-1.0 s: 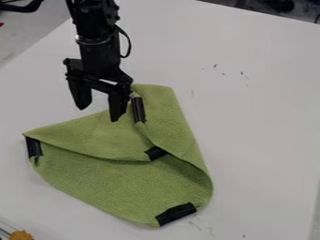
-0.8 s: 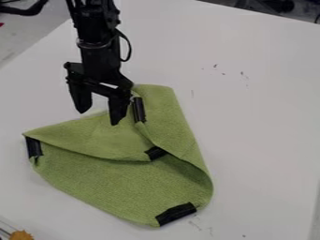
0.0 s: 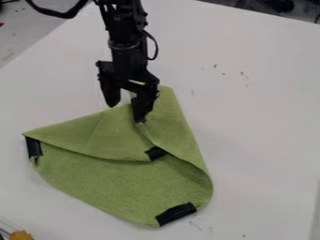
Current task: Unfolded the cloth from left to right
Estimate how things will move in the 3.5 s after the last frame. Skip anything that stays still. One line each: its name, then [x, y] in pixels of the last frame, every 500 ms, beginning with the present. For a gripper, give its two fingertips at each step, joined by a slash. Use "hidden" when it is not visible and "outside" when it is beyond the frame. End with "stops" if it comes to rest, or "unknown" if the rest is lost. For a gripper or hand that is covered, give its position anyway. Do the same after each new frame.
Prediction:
green cloth with black tape: [131, 159] [131, 159] [131, 159] [129, 159] [130, 160] [133, 159] [138, 157] [142, 155]
black robot gripper: [112, 106]/[141, 118] [114, 109]/[141, 120] [121, 113]/[138, 121] [128, 112]/[136, 116] [144, 108]/[150, 112] [173, 101]/[179, 105] [200, 110]/[209, 115] [218, 117]/[232, 122]

